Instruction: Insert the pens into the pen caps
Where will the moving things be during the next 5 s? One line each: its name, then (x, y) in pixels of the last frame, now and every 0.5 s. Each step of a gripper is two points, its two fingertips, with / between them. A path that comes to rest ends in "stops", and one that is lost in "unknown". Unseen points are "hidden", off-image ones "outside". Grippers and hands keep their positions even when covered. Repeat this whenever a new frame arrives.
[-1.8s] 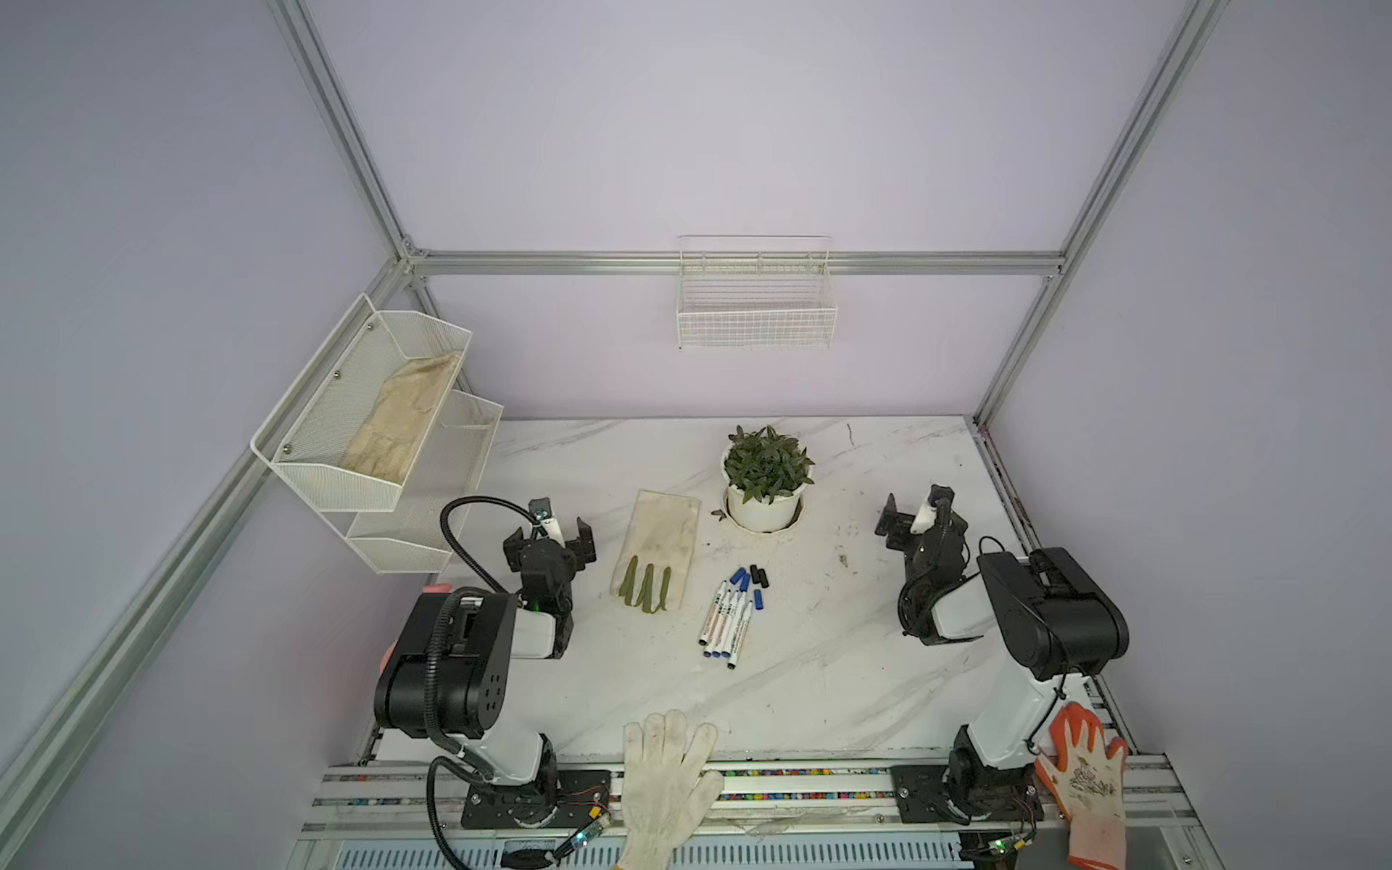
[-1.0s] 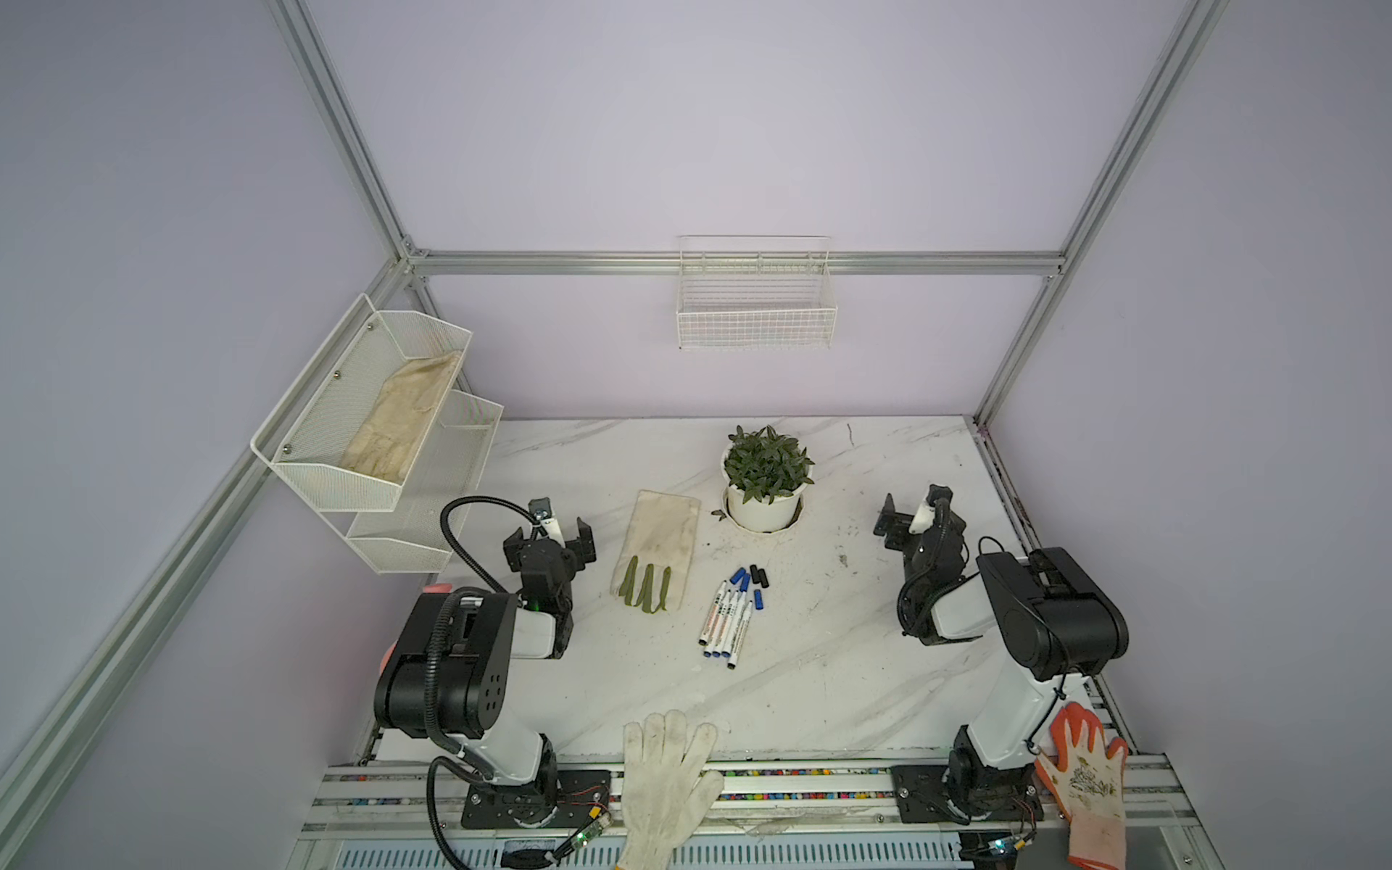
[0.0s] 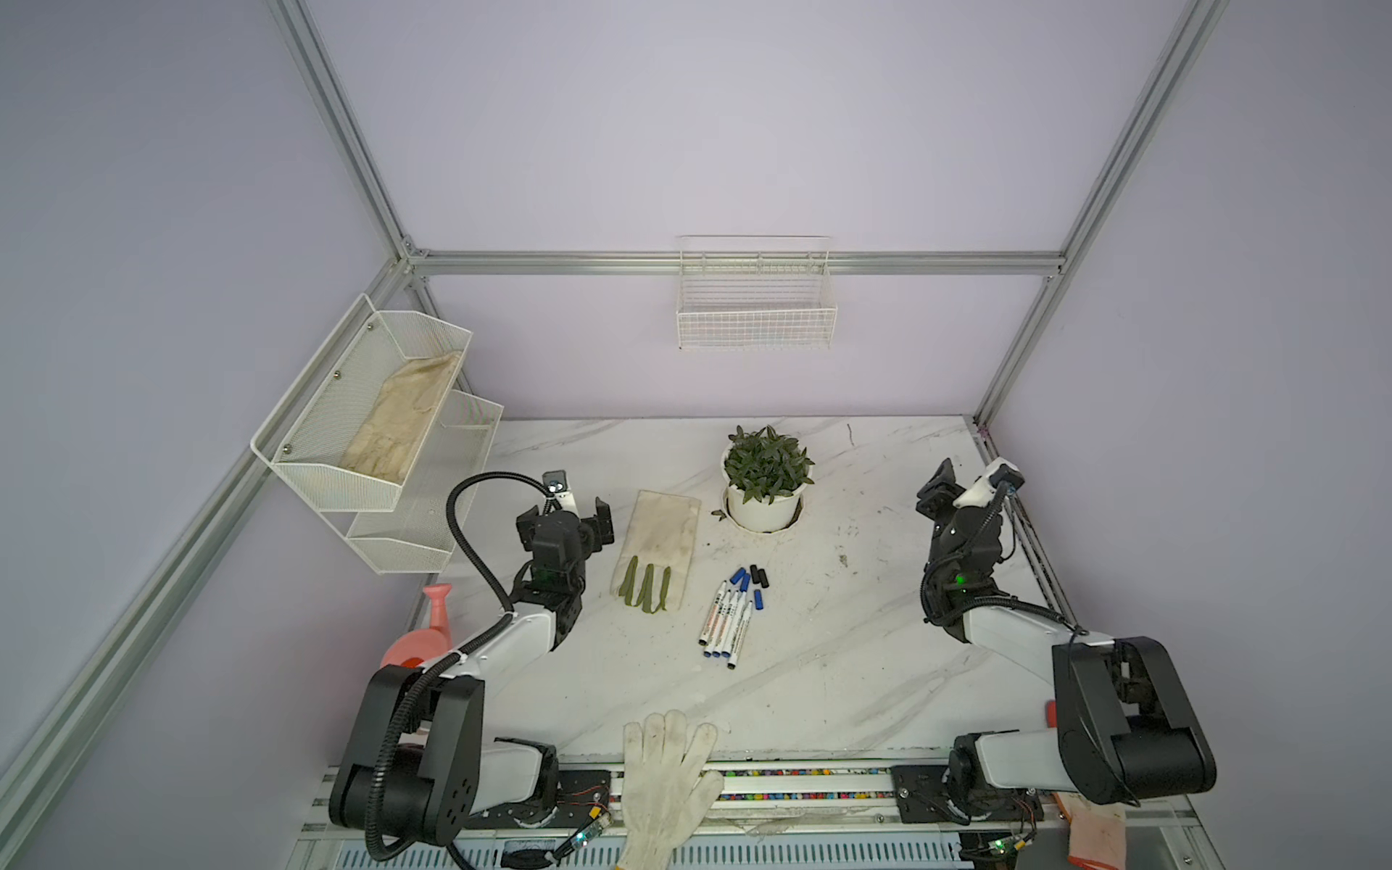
white marker pen with black tip: (711, 613) (711, 613) (711, 613) (711, 613) (705, 611) (698, 606) (717, 592) (737, 567) (741, 558) (744, 558) (752, 562)
robot's left gripper: (542, 508)/(598, 501) (622, 537)/(672, 540) (676, 581)/(722, 599) (687, 595)/(722, 609) (687, 604)/(713, 614) (692, 609)/(703, 613) (707, 598)/(711, 600) (748, 557)/(751, 559) (750, 544)/(753, 546) (749, 547)/(754, 550) (744, 553)/(767, 566)
robot's right gripper: (946, 460)/(977, 478) (873, 480)/(901, 493) (861, 490)/(891, 500) (851, 489)/(879, 496) (851, 490)/(878, 496) (852, 490)/(879, 496) (842, 492)/(866, 497) (749, 513)/(768, 511) (739, 520)/(753, 517) stops

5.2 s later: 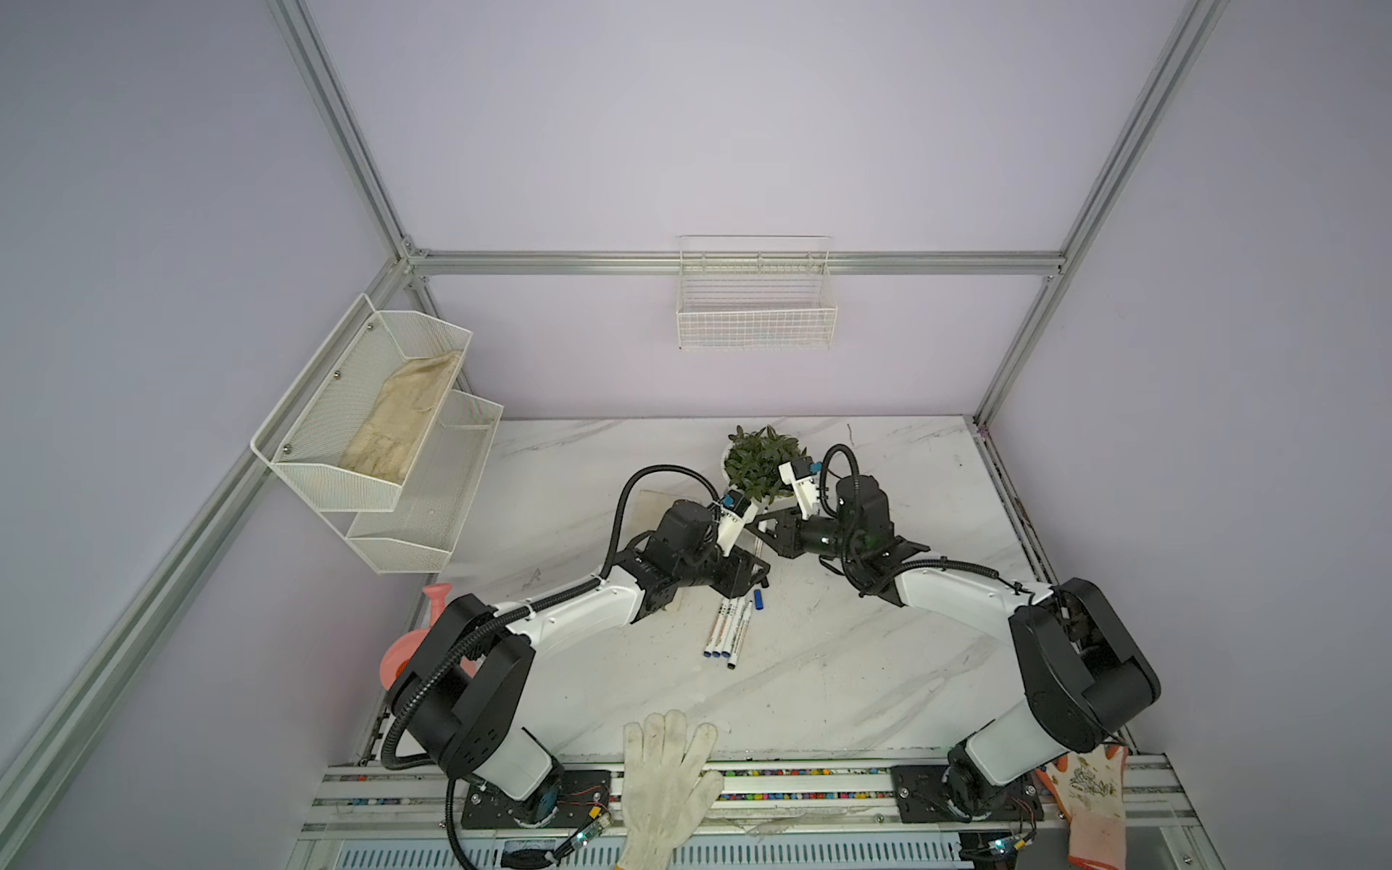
white marker pen with black tip: (757, 563) (757, 563) (740, 556) (704, 542) stops
blue pen cap: hidden hidden hidden (737, 574) (737, 574) (737, 574) (736, 573) (727, 569) (720, 565) (712, 556) hidden
robot's left gripper: (750, 558)/(769, 570) (763, 565)/(768, 568) (754, 561)/(758, 563) (704, 559)/(709, 561) stops
robot's right gripper: (746, 523)/(750, 522) (749, 524)/(752, 522) (759, 522)/(769, 521) (771, 536)/(791, 537) (757, 560)/(773, 557) (760, 567)/(774, 564) (759, 573)/(774, 569) (756, 570)/(778, 564) (756, 580)/(782, 573) (763, 583)/(790, 577) (778, 586)/(808, 582)

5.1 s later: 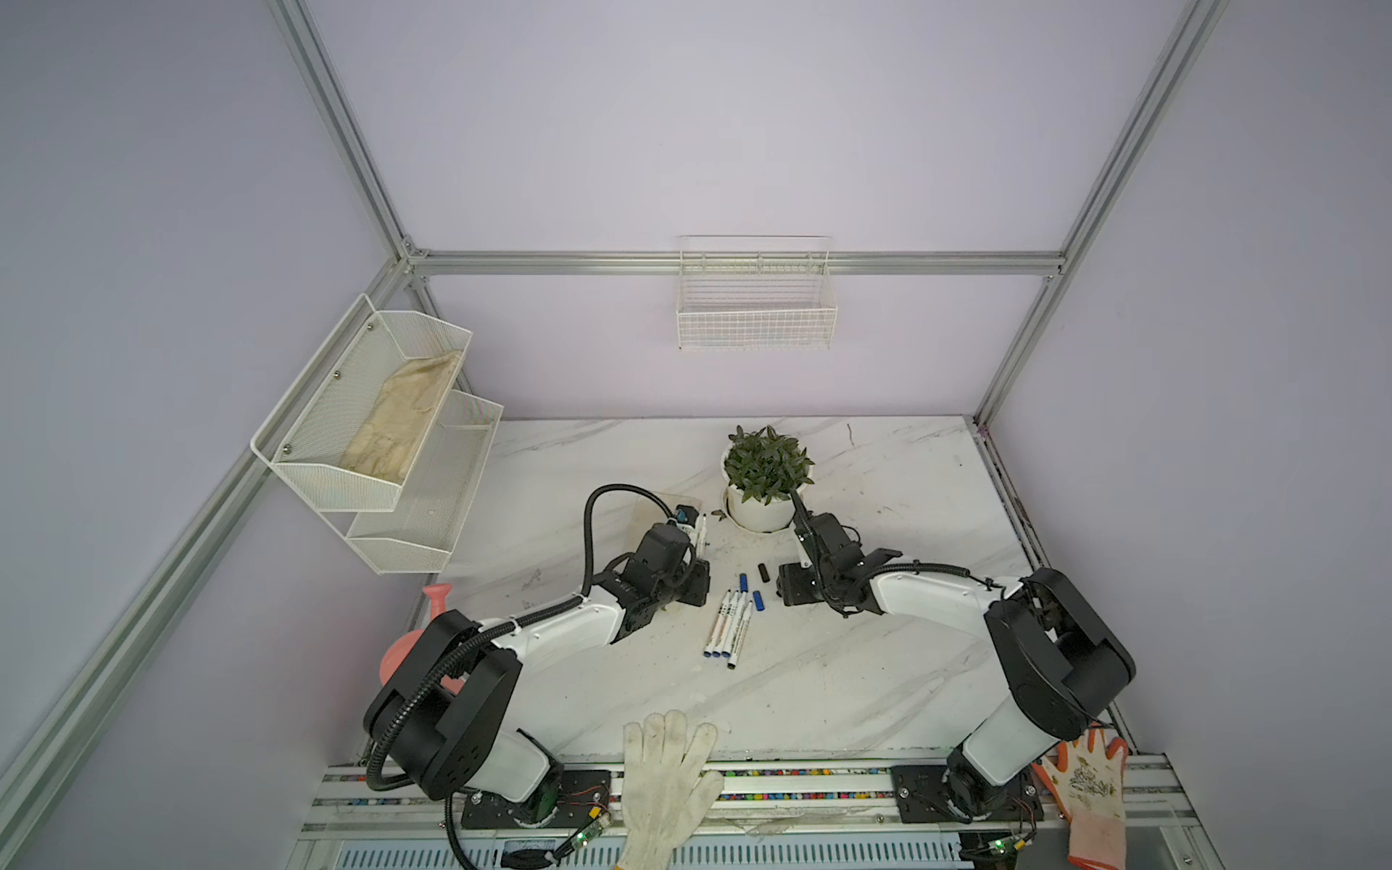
white marker pen with black tip: (698, 548) (698, 548) (698, 548) (699, 548) (700, 548) (709, 553) (731, 576) (741, 583) (744, 578) stops
robot's left gripper: (701, 569)/(706, 571) (702, 568)/(707, 569) (702, 567)/(707, 568) (703, 566)/(707, 567) (704, 567)/(709, 568) (714, 572)/(718, 574) (739, 607)/(743, 610) (744, 602)/(747, 605) (746, 596)/(750, 600) (747, 593)/(751, 596) (756, 587)/(760, 590)
robot's right gripper: (779, 583)/(808, 580) (777, 583)/(804, 582) (777, 584)/(802, 583) (791, 589)/(805, 588) (788, 593)/(802, 592) (791, 589)/(798, 589) (771, 497)/(777, 497) (755, 511)/(760, 510) (753, 524)/(757, 523) stops

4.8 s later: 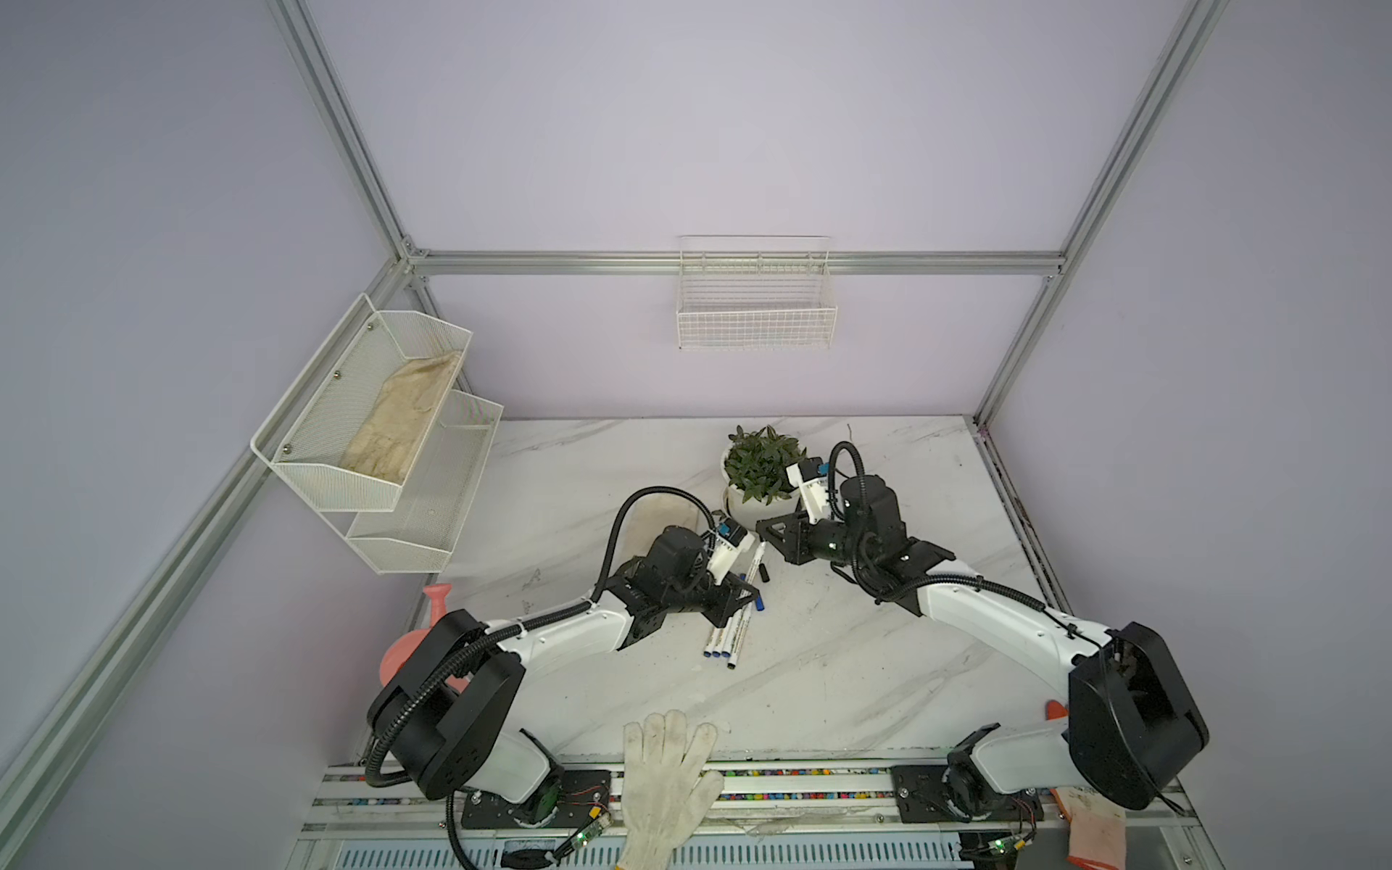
white marker pen with black tip: (750, 574) (756, 572) (757, 572) (753, 563) (749, 554) (744, 542) (743, 542) (744, 550) (746, 557) stops
robot's left gripper: (752, 590)/(756, 593) (761, 584)/(765, 587) (760, 583)/(763, 586) (758, 572)/(761, 575) (754, 555)/(758, 559) (752, 534)/(757, 538) (751, 543)/(755, 547) (753, 549)/(757, 553) (752, 559)/(756, 563) stops
robot's right gripper: (758, 527)/(762, 526) (764, 525)/(768, 523) (766, 529)/(769, 527) (765, 524)/(768, 522) (764, 513)/(767, 511) (760, 535)/(773, 527) (759, 500)/(773, 491) (751, 492)/(758, 489) (753, 507)/(757, 505) stops

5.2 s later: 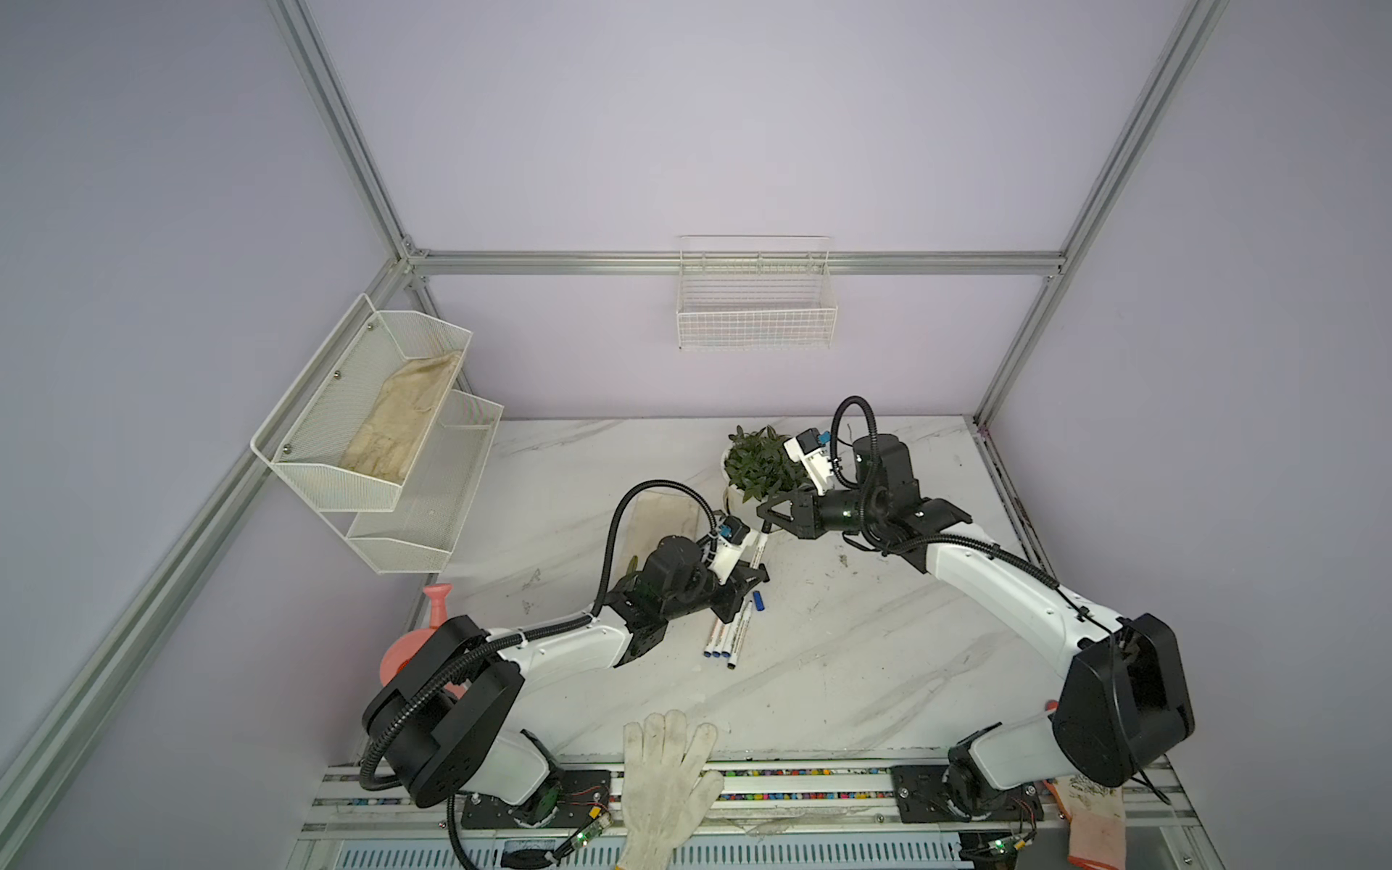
white marker pen with black tip: (753, 561) (757, 562) (758, 559) (764, 539) (766, 529) (766, 529) (761, 529) (752, 529) (750, 519) (740, 501) (727, 482)
black pen cap: (766, 526) (770, 530) (771, 528) (774, 505) (773, 496) (773, 495) (770, 495) (763, 496) (761, 487) (745, 469) (728, 449)
robot's left gripper: (760, 570)/(764, 574) (764, 573)/(767, 577) (763, 568)/(767, 571) (772, 546)/(776, 549) (769, 540)/(772, 542) (769, 537)/(773, 539) (766, 537)/(769, 540) (754, 535)/(758, 537) (754, 522)/(758, 525) (749, 529)/(752, 532) (734, 497)/(738, 499)
robot's right gripper: (757, 512)/(761, 511) (761, 519)/(765, 517) (761, 517)/(765, 515) (765, 494)/(768, 491) (764, 485)/(767, 483) (761, 484)/(765, 482) (763, 486)/(767, 483) (752, 492)/(757, 489) (752, 482)/(757, 479) (747, 480)/(752, 477) (745, 507)/(762, 499)

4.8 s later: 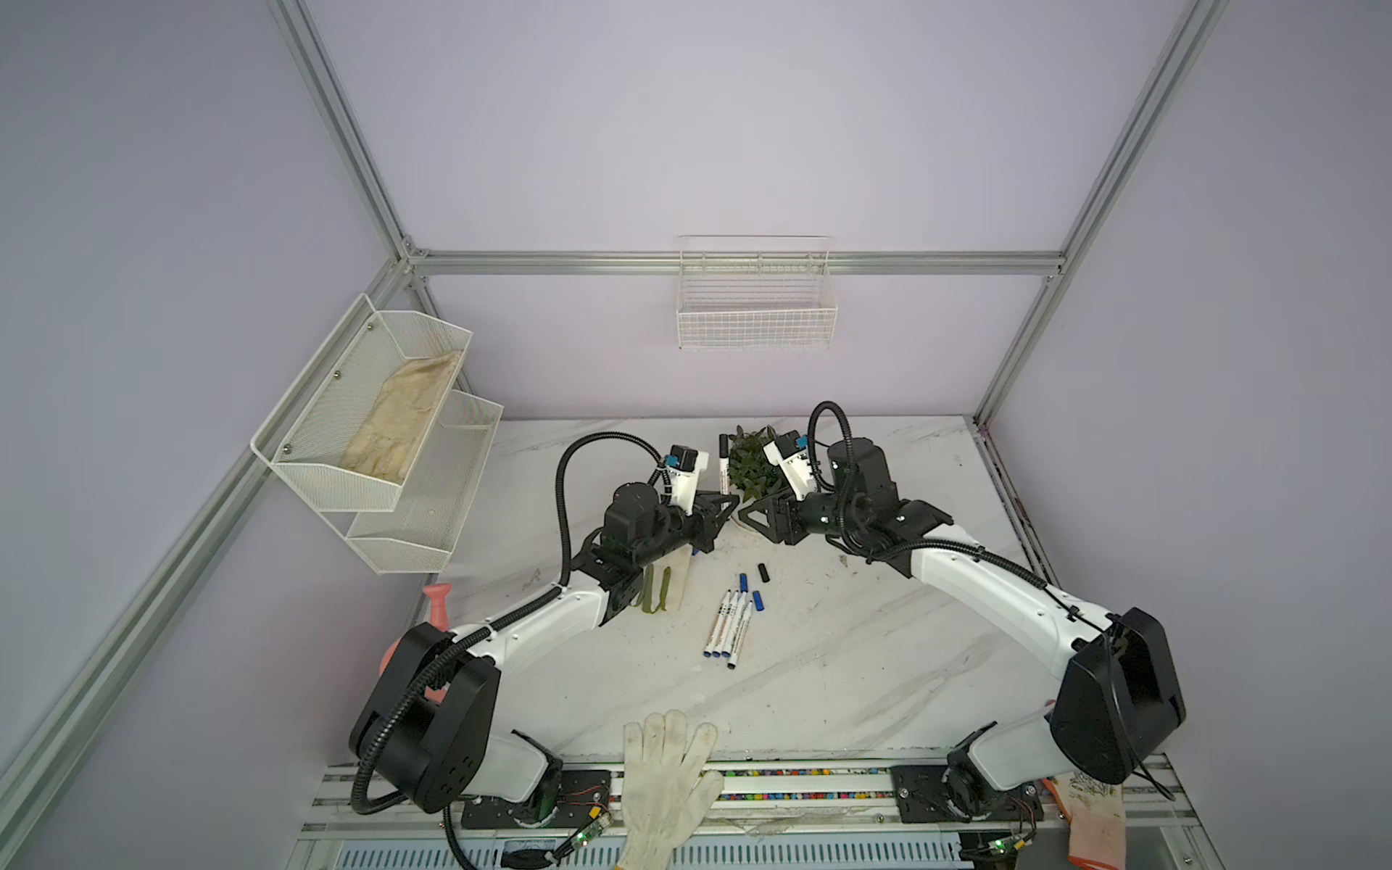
white marker pen with black tip: (724, 478) (731, 487) (749, 492) (785, 495) (820, 497) (841, 500) (840, 506) stops
black pen cap: (724, 446) (732, 454) (752, 460) (790, 463) (828, 466) (848, 471) (843, 479) (838, 487) stops
robot's left gripper: (734, 498)/(739, 500) (741, 501)/(745, 504) (747, 509)/(752, 511) (740, 505)/(765, 517) (714, 499)/(744, 509) (699, 507)/(729, 512) (693, 516)/(724, 520) (687, 520)/(722, 524) (687, 553)/(720, 558) (688, 615)/(718, 626) (693, 617)/(721, 629)
robot's right gripper: (740, 513)/(756, 505) (741, 492)/(756, 485) (734, 488)/(737, 486) (742, 483)/(746, 481) (838, 450)/(844, 451) (837, 509)/(844, 511) (831, 510)/(837, 511) (825, 506)/(842, 509) (842, 484)/(862, 488) stops

